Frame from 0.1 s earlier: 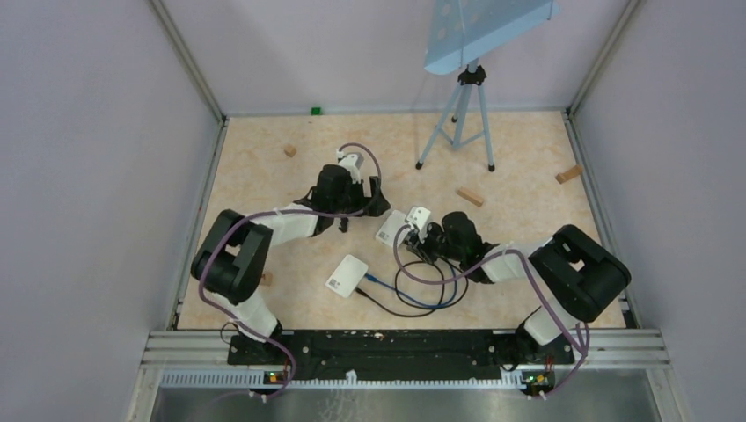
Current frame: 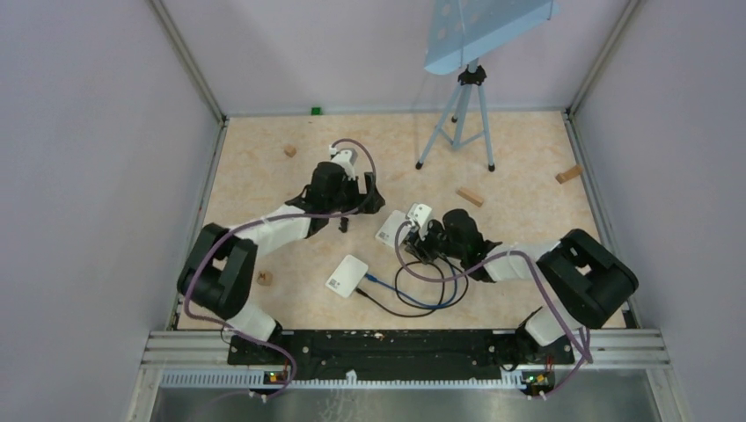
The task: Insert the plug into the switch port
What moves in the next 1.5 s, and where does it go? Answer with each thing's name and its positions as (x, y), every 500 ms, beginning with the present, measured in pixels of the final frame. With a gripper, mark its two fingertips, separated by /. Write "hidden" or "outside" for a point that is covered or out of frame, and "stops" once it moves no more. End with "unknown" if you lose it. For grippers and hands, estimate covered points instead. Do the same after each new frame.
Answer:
robot's left gripper: (357, 200)/(383, 201) (313, 211)/(344, 210) (289, 223)/(321, 227) (287, 224)/(320, 228)
robot's right gripper: (405, 248)/(413, 235) (405, 224)/(430, 214) (441, 230)/(471, 224) (455, 237)/(488, 234)

